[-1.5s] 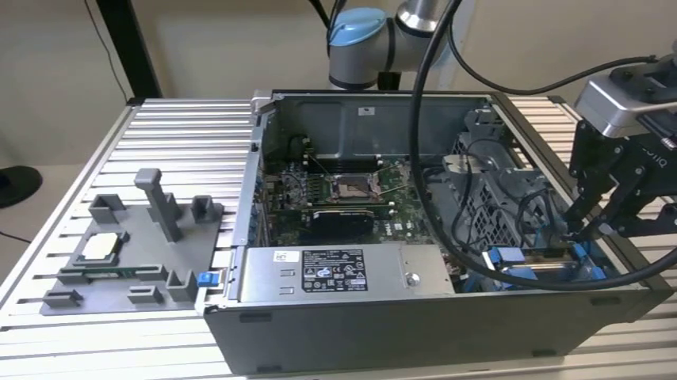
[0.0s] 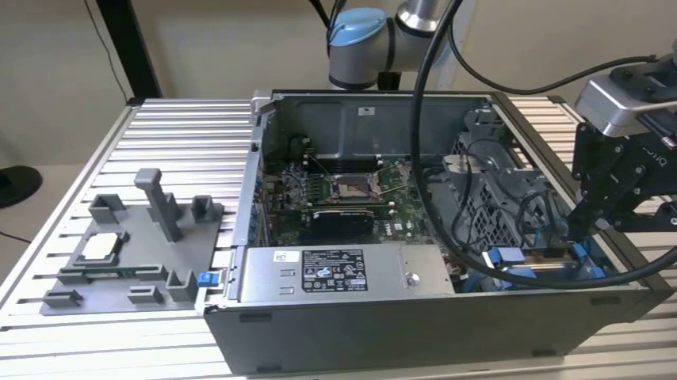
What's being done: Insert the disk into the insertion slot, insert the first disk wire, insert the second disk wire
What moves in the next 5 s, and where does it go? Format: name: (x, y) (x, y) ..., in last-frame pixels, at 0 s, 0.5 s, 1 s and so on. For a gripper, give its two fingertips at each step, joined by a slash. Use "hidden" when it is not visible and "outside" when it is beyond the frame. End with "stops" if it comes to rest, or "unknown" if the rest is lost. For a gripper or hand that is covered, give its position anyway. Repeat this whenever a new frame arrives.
gripper: (579, 225)/(579, 225) (579, 225)/(579, 225) (579, 225)/(579, 225) (562, 188)/(614, 253) (562, 189)/(614, 254) (562, 189)/(614, 254) (562, 188)/(613, 253) (578, 224)/(578, 224) stops

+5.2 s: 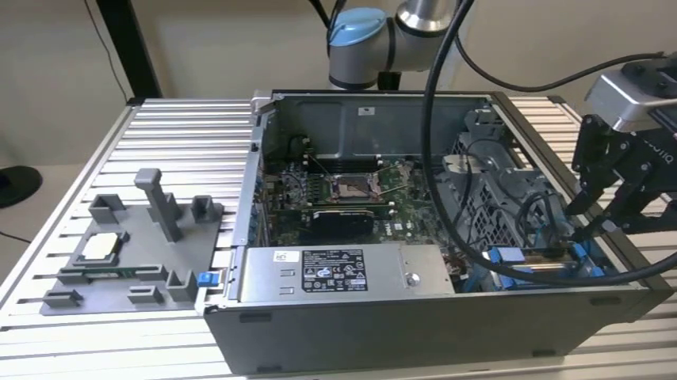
gripper: (581, 222)/(581, 222) (594, 221)/(594, 221) (612, 220)/(612, 220) (615, 220)/(615, 220) (615, 221)/(615, 221) (609, 222)/(609, 222) (600, 225)/(600, 225) (597, 228)/(597, 228) (592, 230)/(592, 230) stops

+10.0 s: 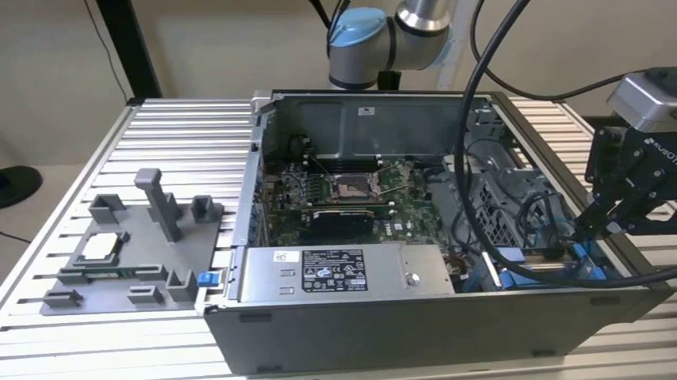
black disk cable with connector: (552, 199) (551, 199) (550, 198) (548, 198) (547, 197) (543, 198) (538, 199) (534, 200) (530, 200) stops
gripper: (573, 192)/(623, 256) (587, 229)/(587, 229) (587, 229)/(587, 229) (586, 229)/(586, 229) (580, 228)/(580, 228) (566, 227)/(566, 227) (559, 226)/(559, 226) (554, 229)/(554, 229) (552, 232)/(552, 232) (551, 237)/(551, 237) (552, 239)/(552, 239)

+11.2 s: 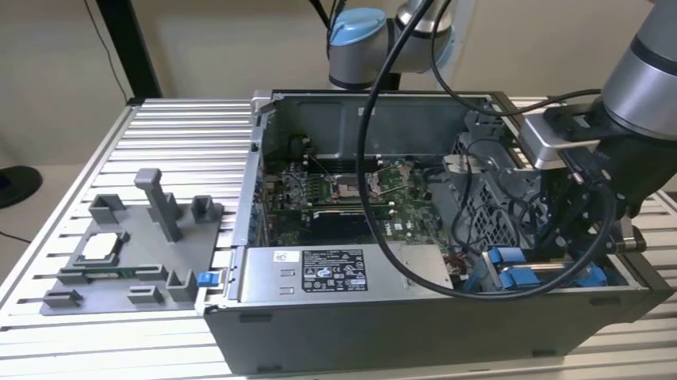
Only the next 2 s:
gripper: (547, 245)/(547, 245) (546, 246)/(546, 246) (535, 208)/(574, 272) (543, 195)/(585, 259) (553, 180)/(598, 245)

